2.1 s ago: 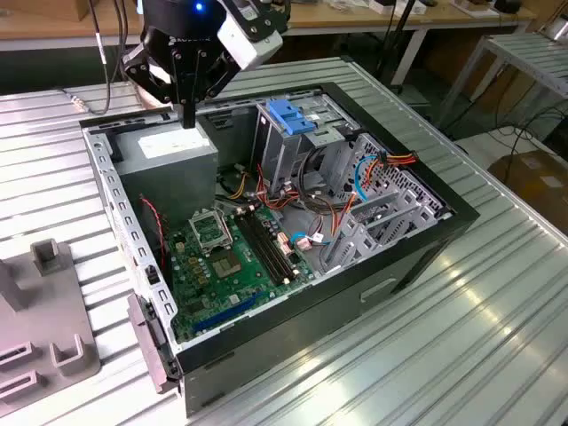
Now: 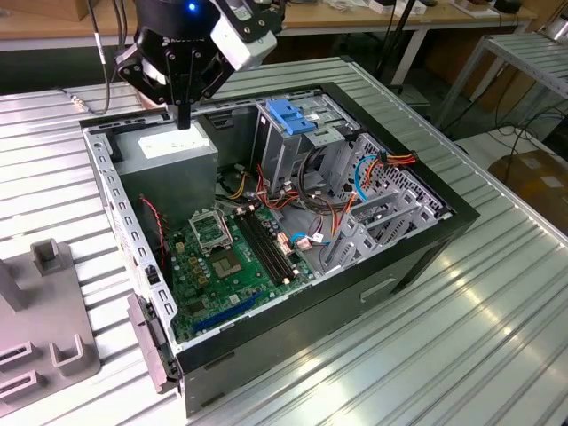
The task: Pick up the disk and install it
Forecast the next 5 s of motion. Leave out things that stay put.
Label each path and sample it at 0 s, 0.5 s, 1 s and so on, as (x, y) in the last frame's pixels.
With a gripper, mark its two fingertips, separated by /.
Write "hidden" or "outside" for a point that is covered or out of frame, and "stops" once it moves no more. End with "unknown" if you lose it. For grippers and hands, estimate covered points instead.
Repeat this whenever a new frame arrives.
gripper: (186, 128)/(186, 128) (185, 128)/(185, 129) (184, 129)/(184, 129) (183, 129)/(183, 129) (182, 129)/(182, 129) (181, 130)/(181, 130) (180, 130)/(180, 130) (179, 130)/(179, 130) (177, 131)/(177, 131) (174, 132)/(174, 132) (171, 132)/(171, 132)

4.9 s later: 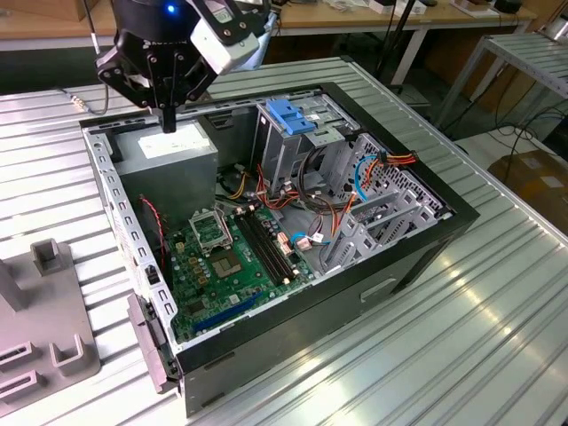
gripper: (172, 132)/(172, 132) (170, 132)/(170, 132) (167, 133)/(167, 133) (164, 134)/(164, 134) (160, 135)/(160, 135) (158, 135)/(158, 135) (155, 136)/(154, 136) (151, 137)/(151, 137) (146, 138)/(146, 138) (136, 140)/(136, 140) (119, 143)/(119, 143)

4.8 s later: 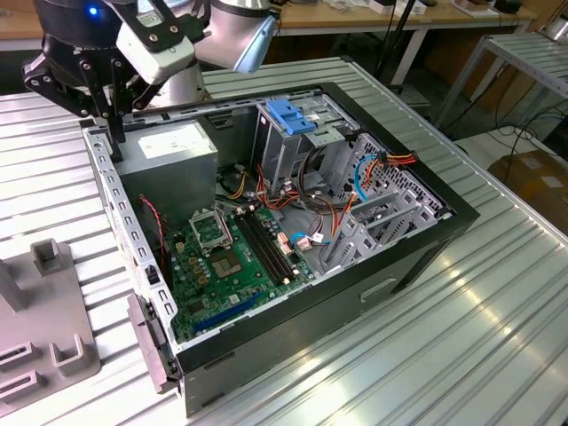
gripper: (126, 142)/(126, 142) (112, 145)/(112, 145) (102, 147)/(101, 147) (86, 150)/(86, 150) (68, 154)/(68, 154) (54, 157)/(54, 157) (37, 160)/(37, 160) (25, 163)/(24, 163) (11, 166)/(11, 166) outside outside

